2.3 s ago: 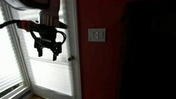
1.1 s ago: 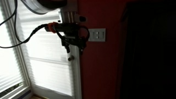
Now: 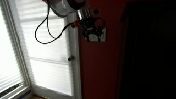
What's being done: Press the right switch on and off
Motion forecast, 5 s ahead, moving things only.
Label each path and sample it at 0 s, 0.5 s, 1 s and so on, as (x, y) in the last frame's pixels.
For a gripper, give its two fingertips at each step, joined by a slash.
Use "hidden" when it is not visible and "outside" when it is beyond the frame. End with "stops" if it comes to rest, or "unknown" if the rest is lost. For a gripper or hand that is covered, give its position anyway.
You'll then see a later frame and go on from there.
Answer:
gripper: (99, 42)/(89, 42) (100, 39)/(90, 40) (101, 36)/(95, 37) (101, 35)/(101, 35) (101, 34)/(101, 34) (101, 34)/(101, 34) (100, 37)/(100, 37) (100, 36)/(100, 36) (103, 36)/(103, 36) (104, 35)/(104, 35) (104, 34)/(104, 34)

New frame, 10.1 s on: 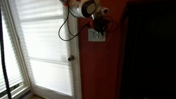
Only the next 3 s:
gripper: (103, 35)/(103, 35) (103, 35)/(103, 35) (103, 36)/(103, 36) (103, 36)/(102, 36) (93, 30)/(92, 30) (84, 22)/(79, 23) (79, 1)/(69, 12)

